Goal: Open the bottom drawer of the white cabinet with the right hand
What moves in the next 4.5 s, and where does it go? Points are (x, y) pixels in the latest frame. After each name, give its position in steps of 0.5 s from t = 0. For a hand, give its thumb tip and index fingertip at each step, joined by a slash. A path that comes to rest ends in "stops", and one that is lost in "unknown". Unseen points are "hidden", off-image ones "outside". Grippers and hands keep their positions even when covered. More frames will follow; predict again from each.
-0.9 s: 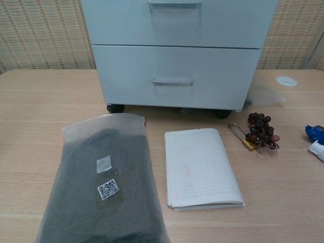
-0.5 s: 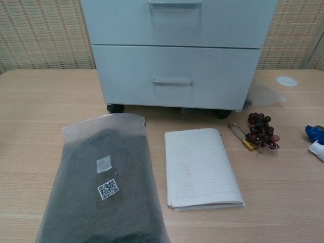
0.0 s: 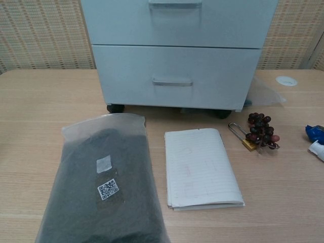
white drawer with handle: (175, 77) (175, 77) (175, 77) (175, 77) (175, 77) (175, 79) (175, 84) (174, 88) (173, 95) (173, 98)
right robot hand: outside (277, 87)/(247, 57) (238, 92)/(212, 68) (212, 97)/(189, 77) (207, 101)/(184, 81) (206, 105)/(183, 85) (206, 112)/(181, 93) (206, 123)/(178, 103) (201, 136)/(170, 115) (206, 127)/(163, 102)

